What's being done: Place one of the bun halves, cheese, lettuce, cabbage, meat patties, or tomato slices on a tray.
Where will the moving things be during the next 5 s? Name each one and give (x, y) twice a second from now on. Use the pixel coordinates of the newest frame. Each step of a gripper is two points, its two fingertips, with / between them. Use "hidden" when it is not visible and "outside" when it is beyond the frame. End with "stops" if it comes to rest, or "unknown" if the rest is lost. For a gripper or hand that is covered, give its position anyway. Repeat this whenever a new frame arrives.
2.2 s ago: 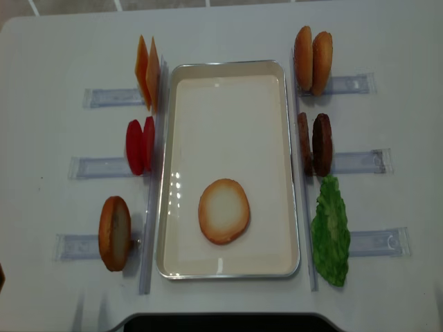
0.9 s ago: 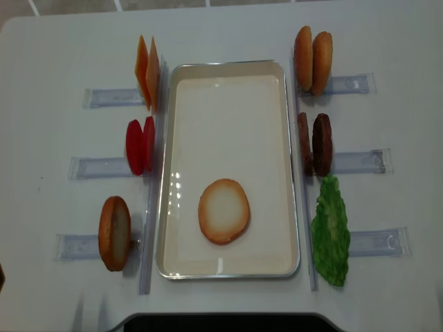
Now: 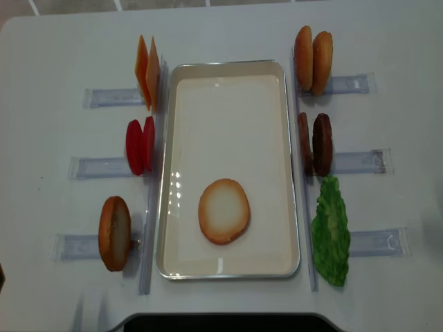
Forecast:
green lettuce leaf: (330, 227) (330, 227) (330, 227) (330, 227) (330, 227) (330, 227) (329, 227) (327, 226) (326, 216) (311, 193) (265, 196)
black robot gripper: outside (417, 178)/(442, 190) (357, 231)/(392, 249) (326, 210)/(355, 229) (313, 195)/(339, 215) (302, 206)/(328, 223) (300, 209)/(320, 221) (301, 208)/(314, 214) (302, 194)/(309, 197) (290, 170)/(297, 173) (260, 177)/(265, 182)

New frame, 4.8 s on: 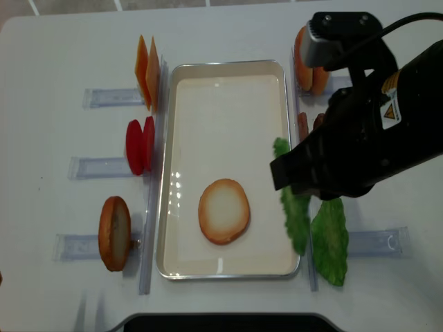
green lettuce leaf: (293, 196) (226, 196) (219, 189) (218, 197) (216, 204) (214, 208) (214, 207) (210, 207) stops
black robot gripper: (274, 176)/(281, 179) (240, 180)/(242, 186) (225, 173)/(228, 178) (223, 181)/(225, 187) (221, 188)/(223, 193) (220, 192)/(222, 198) (220, 192)/(222, 198) (215, 191)/(217, 197) (211, 195)/(213, 201) (210, 196)/(212, 202) (212, 193)/(217, 200)

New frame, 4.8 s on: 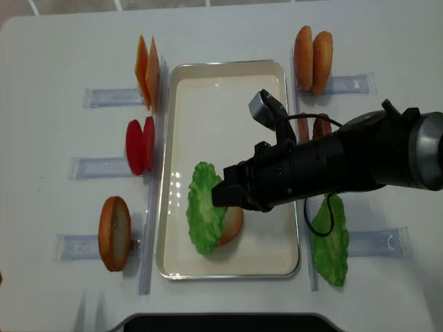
green lettuce leaf: (207, 208) (208, 208) (212, 207) (217, 207) stops
black robot gripper: (212, 194)/(215, 200) (212, 193)/(219, 199) (215, 190)/(232, 200) (221, 178)/(242, 198) (224, 149)/(237, 186) (272, 134)/(284, 172) (351, 129)/(366, 155) (401, 126)/(418, 145) outside outside outside

